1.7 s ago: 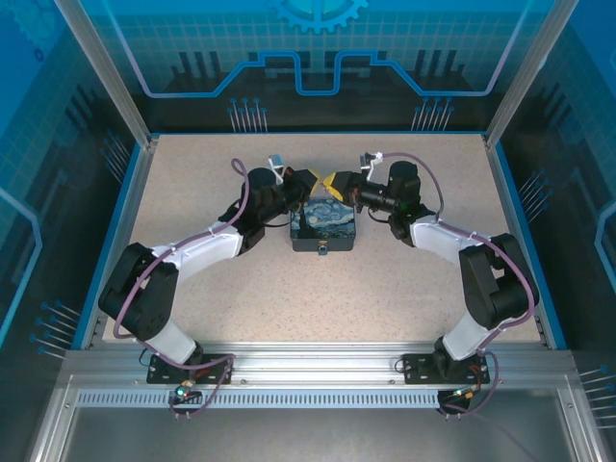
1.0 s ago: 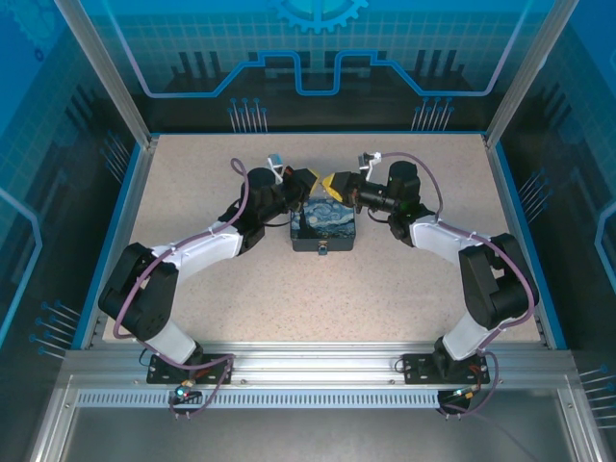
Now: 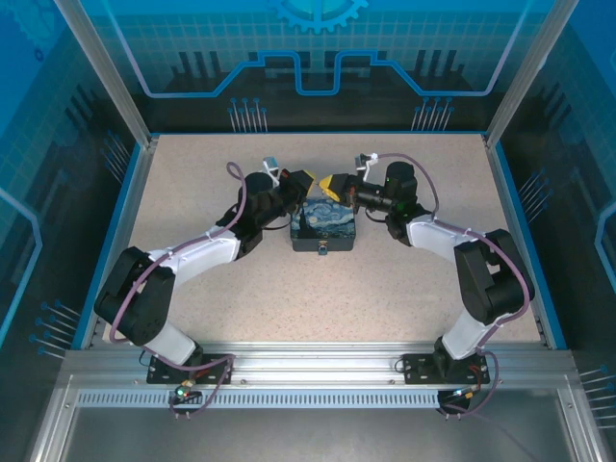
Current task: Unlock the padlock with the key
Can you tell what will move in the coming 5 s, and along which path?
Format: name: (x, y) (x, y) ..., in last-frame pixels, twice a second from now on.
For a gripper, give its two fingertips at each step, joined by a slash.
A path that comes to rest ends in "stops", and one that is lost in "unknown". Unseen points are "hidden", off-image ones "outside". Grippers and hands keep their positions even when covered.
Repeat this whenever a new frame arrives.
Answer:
small silver key: (319, 184) (319, 185) (319, 186) (333, 190) (337, 197) (338, 201) stops
robot's left gripper: (314, 177)/(314, 177) (310, 187)/(315, 174) (306, 191)/(313, 179) (295, 204)/(306, 193) (309, 259)/(333, 260) (311, 264)/(335, 270) (314, 254)/(339, 263) (320, 251)/(345, 261) (325, 251)/(347, 255) (325, 248)/(348, 252) (319, 244)/(346, 251)
robot's right gripper: (321, 184)/(321, 184) (322, 184)/(322, 184) (323, 186)/(323, 186) (333, 191)/(333, 191) (341, 195)/(341, 196) (341, 202)/(341, 202) stops

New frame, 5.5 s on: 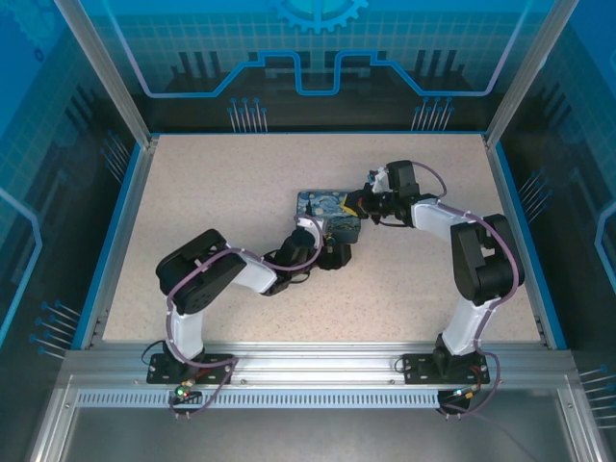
small silver key: (340, 203) (340, 203) (338, 209) (338, 209) (338, 209) (338, 209) (338, 209) (338, 206) (339, 187) (340, 176) (340, 178)
robot's left gripper: (326, 244)/(348, 248) (327, 243)/(348, 245) (331, 241)/(354, 246) (332, 238)/(349, 239) (332, 239)/(344, 239) (336, 238)/(342, 238) (336, 237)/(345, 236) (336, 234)/(351, 233) stops
robot's right gripper: (341, 205)/(342, 206) (341, 205)/(341, 206) (339, 209)/(339, 209) (339, 209)/(339, 209) (339, 209)/(339, 209) (339, 209)/(339, 209) (339, 209)/(339, 209) (339, 208)/(339, 209) (342, 181)/(342, 181) stops

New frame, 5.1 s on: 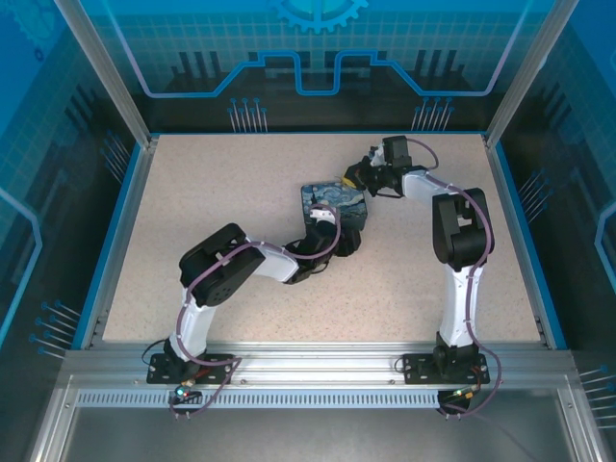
Starry Night tin box: (334, 209) (335, 206) (336, 207) (337, 211) (337, 209) (341, 213) (345, 217) (347, 216) (346, 215) (342, 218) (339, 217)
small padlock: hidden hidden hidden hidden hidden hidden hidden (349, 241) (346, 239) (339, 239) (337, 236)
small silver key: (340, 178) (340, 178) (340, 180) (339, 182) (341, 178) (343, 178) (346, 182) (356, 192) (363, 224) (362, 241) (356, 242)
robot's left gripper: (336, 233)/(354, 233) (338, 230)/(349, 229) (341, 232)/(343, 232) (344, 236)/(346, 236) (344, 234)/(345, 233) (342, 235)/(344, 234) (343, 242)/(345, 241) (349, 240)/(351, 239) (346, 240)/(347, 239) (336, 240)/(337, 239) (335, 236)/(337, 234)
robot's right gripper: (342, 179)/(342, 179) (343, 178)/(343, 178) (343, 180)/(343, 180) (342, 183)/(343, 183) (343, 178)/(343, 178) (345, 178)/(346, 178) (346, 180)/(346, 180) (358, 189)/(358, 189) (368, 225)/(368, 225) (367, 239)/(367, 240) (360, 243)/(360, 243)

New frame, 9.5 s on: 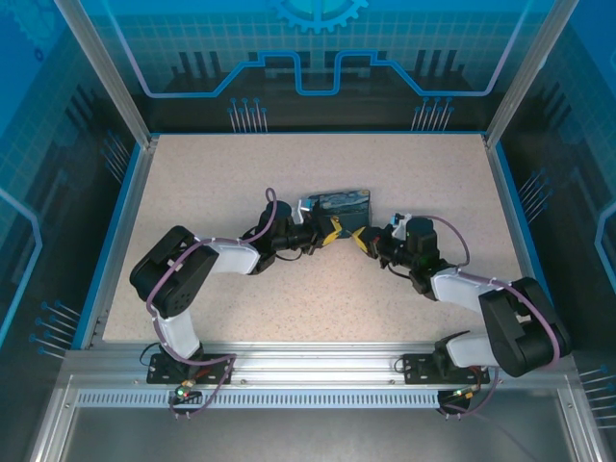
small silver key: (351, 234) (348, 235) (347, 234) (346, 234) (346, 232) stops
robot's right gripper: (355, 234)/(355, 235) (353, 236)/(353, 236) (351, 234)/(352, 234) (350, 234)/(350, 234) (351, 233)/(351, 233) (348, 233)/(348, 233) (347, 230)/(347, 230) (345, 227)/(346, 227) (342, 226)/(342, 226) (341, 225)/(341, 225) (341, 223)/(344, 230)

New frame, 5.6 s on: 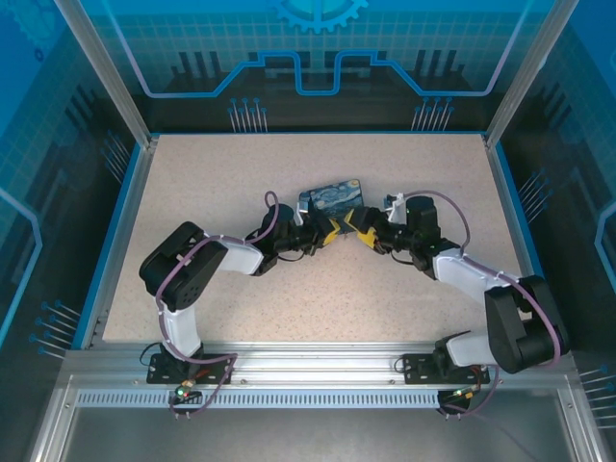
robot's right gripper: (347, 219)/(358, 233) (350, 231)/(355, 238) (347, 228)/(350, 234) (347, 230)/(350, 236) (345, 232)/(347, 237) (344, 232)/(345, 234) (344, 232)/(344, 232) (341, 229)/(345, 236) (348, 229)/(357, 243) (355, 229)/(367, 231) (347, 238)/(357, 235)

